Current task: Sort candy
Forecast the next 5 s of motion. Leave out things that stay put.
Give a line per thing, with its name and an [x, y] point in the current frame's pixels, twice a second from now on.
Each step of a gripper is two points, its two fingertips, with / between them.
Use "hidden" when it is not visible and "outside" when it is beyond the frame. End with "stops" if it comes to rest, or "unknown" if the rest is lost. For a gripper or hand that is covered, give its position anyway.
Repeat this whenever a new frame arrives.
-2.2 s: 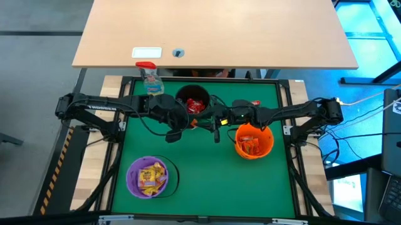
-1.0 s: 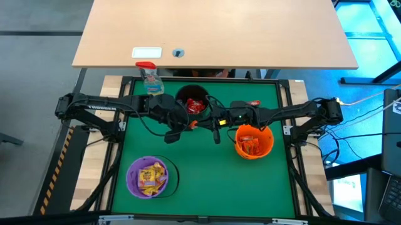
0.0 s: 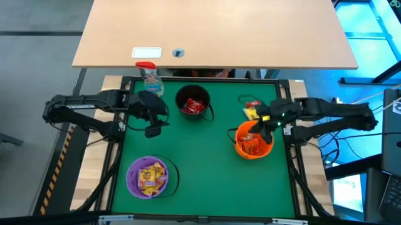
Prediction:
yellow candy packet: [251, 113] [251, 113] [251, 113] [251, 113] [251, 113] [251, 113] [252, 114] [248, 104] [216, 106] [200, 120] [197, 127]
robot's left gripper: [169, 116]/[169, 125] [165, 111]/[167, 119] [172, 92]/[174, 101] [174, 76]/[177, 83] [174, 81]/[176, 88] [172, 85]/[175, 91] [169, 81]/[172, 88] [172, 88]/[173, 95] [183, 99]/[183, 109] [195, 110]/[194, 123] [199, 118]/[198, 129]
robot's right gripper: [248, 132]/[248, 131] [256, 142]/[257, 138] [247, 119]/[251, 110] [247, 94]/[253, 89] [254, 103]/[259, 98] [248, 112]/[252, 107] [248, 115]/[251, 110] [244, 104]/[244, 103] [216, 98]/[216, 98] [198, 118]/[198, 118] [195, 122]/[195, 121]

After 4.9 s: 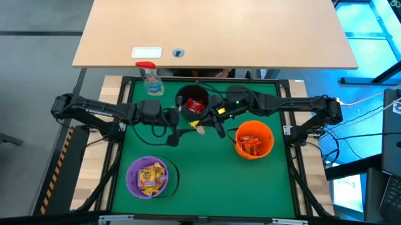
yellow candy packet: [197, 127] [197, 126] [171, 141] [150, 158] [149, 178] stops
robot's left gripper: [199, 117]/[198, 130] [197, 125]/[197, 126] [176, 135]/[176, 135] [146, 157]/[146, 157] [146, 166]/[144, 171] [155, 153]/[152, 162] [167, 140]/[164, 149] [176, 128]/[174, 136] [175, 126]/[173, 134] stops
robot's right gripper: [195, 123]/[195, 122] [195, 121]/[195, 120] [201, 121]/[200, 112] [204, 122]/[203, 113] [204, 122]/[203, 113] [210, 123]/[211, 114] [226, 125]/[228, 116] [240, 119]/[244, 111] [246, 121]/[251, 115] [248, 119]/[254, 113] [253, 111]/[259, 106]

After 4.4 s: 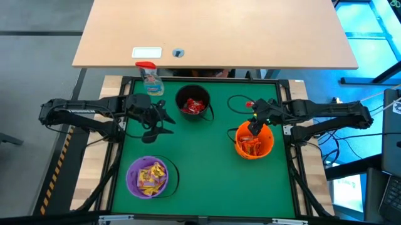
robot's left gripper: [175, 124]/[173, 132] [175, 124]/[173, 133] [177, 120]/[175, 128] [179, 115]/[178, 123] [179, 114]/[178, 123] [179, 114]/[178, 122] [180, 113]/[179, 121] [180, 112]/[179, 120] stops
robot's right gripper: [248, 120]/[253, 113] [252, 113]/[258, 108] [258, 103]/[264, 99] [253, 104]/[258, 99] [249, 104]/[255, 99] [251, 102]/[257, 99] [252, 106]/[257, 102] [252, 106]/[259, 99] [249, 108]/[255, 102] [251, 105]/[253, 104] [249, 103]/[249, 103]

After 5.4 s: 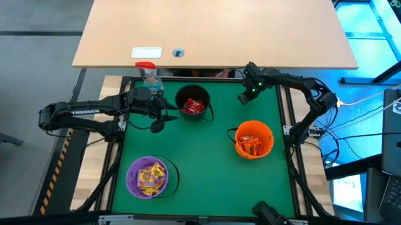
red candy packet: hidden [224, 98] [214, 98] [206, 93] [199, 98] [196, 106] stops
robot's left gripper: [178, 110]/[178, 118] [179, 108]/[179, 116] [183, 110]/[183, 119] [182, 106]/[183, 116] [169, 105]/[171, 114] [166, 110]/[166, 120] [166, 111]/[166, 120] [166, 116]/[166, 125] [167, 117]/[166, 126] stops
robot's right gripper: [244, 100]/[244, 100] [236, 98]/[236, 98] [214, 102]/[214, 102] [205, 96]/[205, 95] [199, 98]/[200, 94] stops

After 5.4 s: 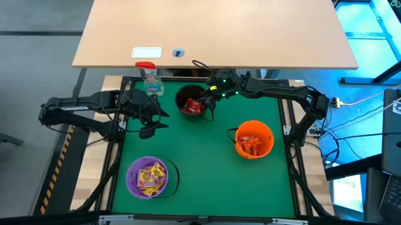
robot's left gripper: [169, 118]/[168, 126] [169, 117]/[168, 126] [169, 118]/[168, 127] [169, 117]/[168, 126] [166, 118]/[166, 126] [166, 119]/[166, 127] [165, 121]/[165, 129] [150, 121]/[152, 128] [147, 125]/[150, 131] [139, 132]/[144, 137] [139, 135]/[145, 139]

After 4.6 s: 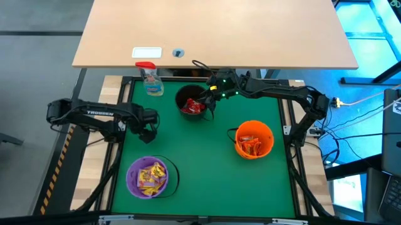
robot's left gripper: [139, 133]/[144, 138] [139, 135]/[145, 140] [145, 129]/[150, 134] [154, 126]/[158, 133] [168, 120]/[171, 127] [163, 107]/[164, 111] [150, 110]/[150, 110] [155, 118]/[155, 118] [157, 121]/[157, 121] [157, 117]/[157, 117] [157, 117]/[157, 117]
robot's right gripper: [198, 100]/[200, 95] [198, 100]/[200, 95] [198, 100]/[200, 95] [198, 100]/[200, 95] [195, 96]/[199, 92] [223, 92]/[227, 84] [250, 111]/[254, 104] [256, 122]/[256, 115] [254, 129]/[254, 129] stops

